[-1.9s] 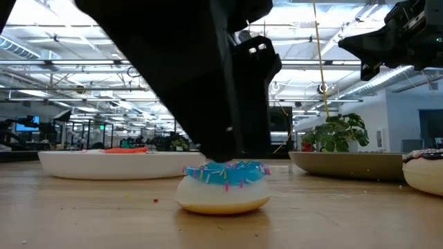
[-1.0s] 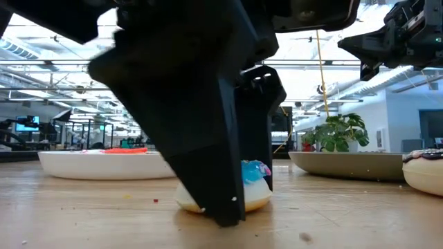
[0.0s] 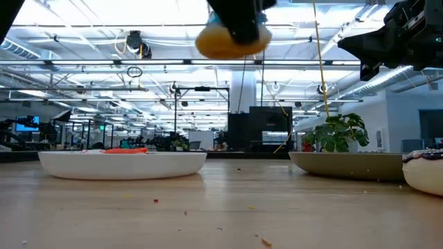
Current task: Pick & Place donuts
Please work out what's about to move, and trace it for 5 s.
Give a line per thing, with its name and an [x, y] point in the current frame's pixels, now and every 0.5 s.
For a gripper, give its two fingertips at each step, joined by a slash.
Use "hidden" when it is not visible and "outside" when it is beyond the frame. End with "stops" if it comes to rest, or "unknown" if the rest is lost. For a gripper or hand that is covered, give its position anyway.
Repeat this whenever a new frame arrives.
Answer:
small blue sprinkled donut: [233, 36] [209, 24] [208, 38] [181, 103] [178, 126] [178, 129] [176, 137] [169, 149] [168, 151] [173, 156] [173, 156]
robot's left gripper: [254, 53]/[249, 45] [229, 40]/[224, 34] [222, 50]/[220, 47] [200, 113]/[198, 111] [196, 137]/[194, 137] [197, 140]/[195, 139] [192, 145]/[191, 145] [190, 158]/[189, 159] [187, 158]/[183, 162] [189, 156]/[183, 162] [183, 49]/[172, 35]

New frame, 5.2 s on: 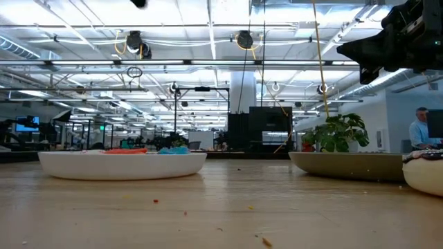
robot's left gripper: [150, 11]/[143, 4] [113, 38]/[114, 37] [114, 31]/[114, 31] [109, 45]/[109, 45] [117, 76]/[117, 76] [117, 72]/[117, 71] [117, 67]/[118, 67] stops
robot's right gripper: [342, 50]/[342, 50] [342, 45]/[342, 45] [342, 50]/[342, 50] [347, 41]/[347, 41] [350, 31]/[350, 31] outside outside outside outside outside outside

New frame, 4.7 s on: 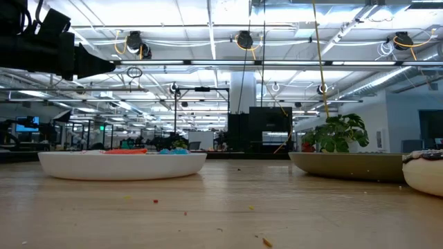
large blue frosted donut: hidden hidden hidden [439, 29] [392, 36] [344, 97] [333, 127] [331, 146] [333, 152] [336, 155] [339, 157]
robot's right gripper: outside outside outside outside [400, 53]/[399, 55] [327, 92]/[328, 92] [319, 129]/[319, 129] [327, 147]/[327, 147] [333, 144]/[332, 142] [327, 96]/[327, 104] [356, 68]/[345, 76]

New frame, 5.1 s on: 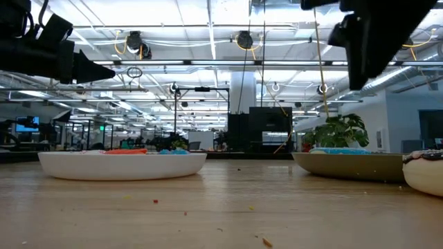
pink frosted donut: hidden hidden hidden hidden hidden hidden hidden hidden hidden [423, 22] [398, 73]
robot's right gripper: [364, 79]/[354, 84] [422, 98]/[412, 101] [440, 98]/[439, 98] outside outside/[382, 84] outside/[422, 113] outside outside outside outside [370, 61]/[369, 61]

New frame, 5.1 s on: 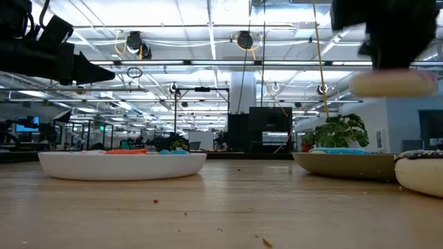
pink frosted donut: [393, 83] [410, 140] [409, 142] [414, 156] [415, 158] [414, 155] stops
robot's right gripper: [375, 86]/[375, 86] [392, 138]/[391, 138] [392, 140]/[392, 140] [400, 154]/[400, 153] [404, 156]/[399, 153] [406, 149]/[396, 145] [404, 136]/[391, 135] [383, 98]/[370, 105] [385, 58]/[361, 71] [436, 57]/[420, 63] [424, 44]/[424, 44]

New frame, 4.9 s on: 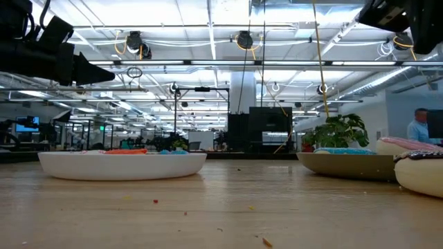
chocolate frosted donut: [428, 173] [428, 173] [428, 173] [428, 173] [428, 173] [428, 173] [428, 173] [427, 167] [426, 154] [411, 6] [406, 19]
robot's right gripper: [426, 47]/[425, 48] [418, 40]/[418, 40] [381, 32]/[381, 32] [399, 20]/[399, 20] outside outside outside outside outside outside [426, 22]/[424, 23]

